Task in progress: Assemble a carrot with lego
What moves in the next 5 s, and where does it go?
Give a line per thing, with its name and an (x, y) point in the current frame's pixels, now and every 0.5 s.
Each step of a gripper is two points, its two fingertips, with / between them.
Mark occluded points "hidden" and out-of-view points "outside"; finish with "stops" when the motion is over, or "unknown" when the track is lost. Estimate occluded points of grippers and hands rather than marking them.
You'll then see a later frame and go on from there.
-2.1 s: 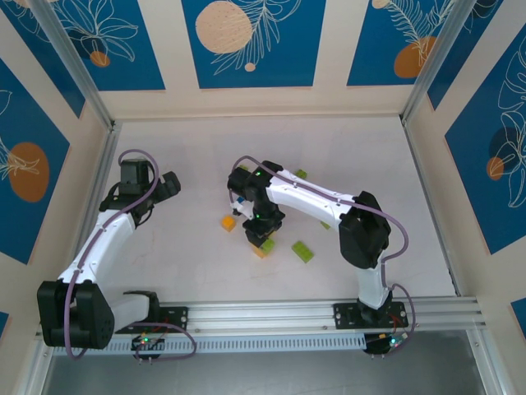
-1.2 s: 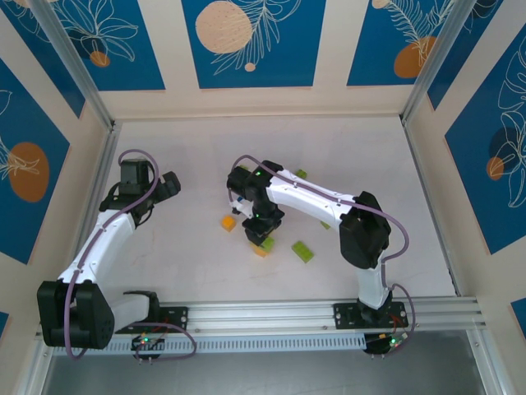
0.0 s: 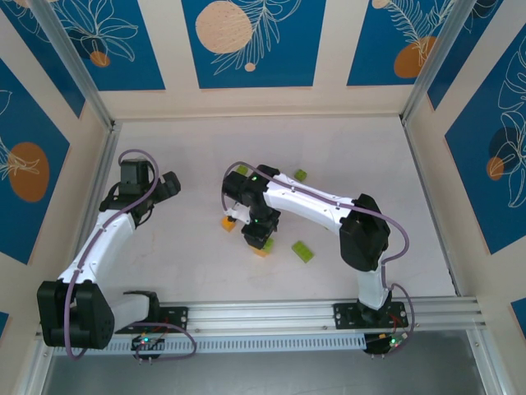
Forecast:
robot's right gripper: (260, 245)/(265, 236) (261, 243)/(266, 233) (259, 247)/(266, 231) (254, 236)/(264, 217) (269, 225)/(270, 225) (265, 231)/(265, 230) (264, 234)/(264, 234) (263, 237)/(264, 237) stops

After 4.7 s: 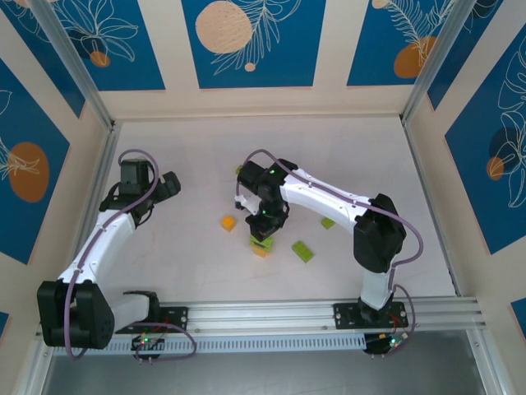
robot's left gripper: (144, 195)/(171, 182) (144, 195)/(171, 182) (144, 195)/(171, 182) (144, 195)/(171, 182) (144, 195)/(171, 182) (144, 195)/(171, 182) (173, 187)/(193, 181) (197, 183)/(216, 190) stops
robot's right gripper: (261, 239)/(261, 239) (262, 237)/(263, 236) (263, 237)/(264, 236) (263, 238)/(264, 237) (262, 238)/(264, 237) (252, 223)/(256, 218) (306, 220)/(329, 216) (319, 222)/(341, 223) (317, 223)/(337, 224) (311, 224)/(329, 224) (312, 219)/(328, 218)

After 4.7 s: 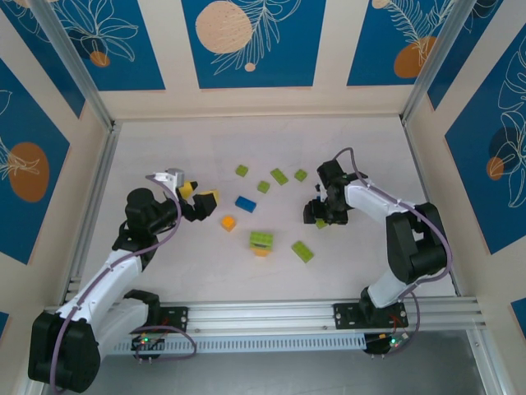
small green lego brick: (321, 222) (320, 222) (319, 223) (319, 223) (317, 224) (311, 225) (311, 224) (310, 223) (310, 224) (307, 224) (296, 223)
robot's left gripper: (198, 184)/(217, 192) (198, 185)/(217, 193) (198, 185)/(218, 193) (201, 186)/(220, 194) (221, 191)/(238, 213) (251, 223)/(258, 247) (259, 231)/(263, 255) (262, 239)/(263, 257) (262, 236)/(264, 252) (263, 237)/(264, 247) (264, 238)/(265, 247)
robot's right gripper: (310, 221)/(330, 222) (311, 221)/(328, 220) (313, 223)/(326, 221) (314, 224)/(323, 223) (314, 225)/(322, 223) (308, 227)/(316, 225) (307, 226)/(315, 224) (306, 225)/(315, 223) (305, 226)/(313, 224) (305, 226)/(313, 225) (288, 224)/(297, 223)

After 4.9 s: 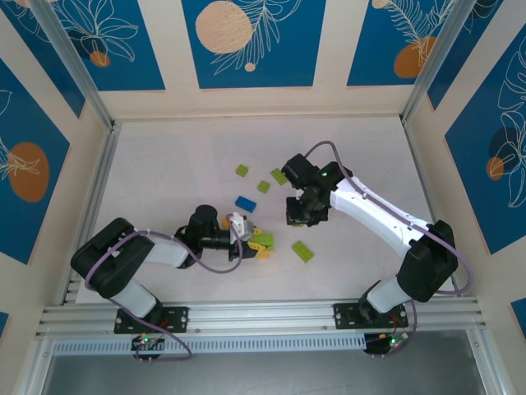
small green lego brick: (298, 222) (290, 227) (282, 232) (279, 236) (279, 237) (280, 238) (279, 238) (278, 237) (277, 237) stops
robot's right gripper: (294, 222)/(302, 222) (272, 233)/(280, 233) (271, 236)/(278, 236) (272, 238)/(279, 238) (272, 239)/(280, 239) (274, 238)/(281, 238) (275, 239)/(282, 239) (271, 239)/(285, 239) (273, 232)/(294, 231) (287, 256)/(307, 256) (285, 251)/(305, 251)

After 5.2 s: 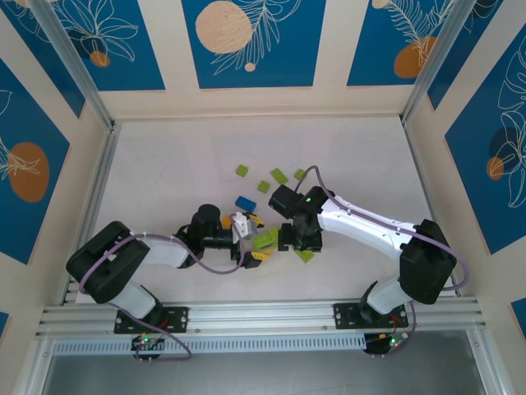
long green lego brick: (261, 240) (264, 240) (267, 240) (268, 237) (267, 234) stops
small green lego brick: (275, 234) (272, 229) (269, 225) (264, 223) (258, 225) (256, 227) stops
robot's left gripper: (264, 227)/(268, 255) (263, 229)/(267, 257) (263, 229)/(267, 257) (263, 228)/(267, 256) (262, 227)/(267, 254) (260, 222)/(267, 249) (262, 218)/(268, 243) stops
robot's right gripper: (287, 248)/(307, 249) (289, 238)/(308, 238) (286, 227)/(304, 227) (279, 219)/(297, 218) (267, 217)/(284, 214) (265, 213)/(285, 209) (301, 186)/(321, 186) (318, 199)/(337, 201) (314, 200)/(332, 201) stops

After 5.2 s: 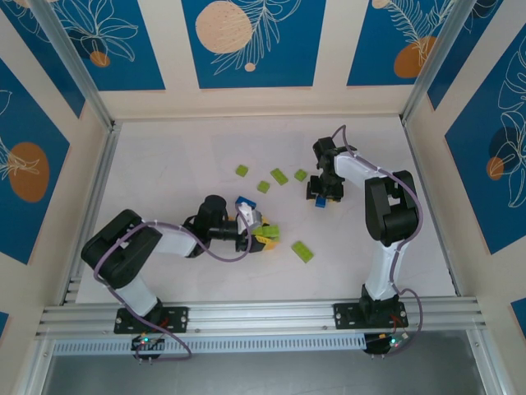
small blue lego brick: (321, 202) (321, 202) (320, 202) (305, 210) (285, 222) (282, 224) (278, 225) (278, 227) stops
robot's right gripper: (314, 198)/(329, 200) (315, 199)/(327, 200) (316, 200)/(324, 200) (301, 207)/(308, 207) (282, 218)/(290, 218) (276, 221)/(283, 221) (276, 222)/(284, 221) (275, 222)/(283, 222) (276, 223)/(284, 223) stops

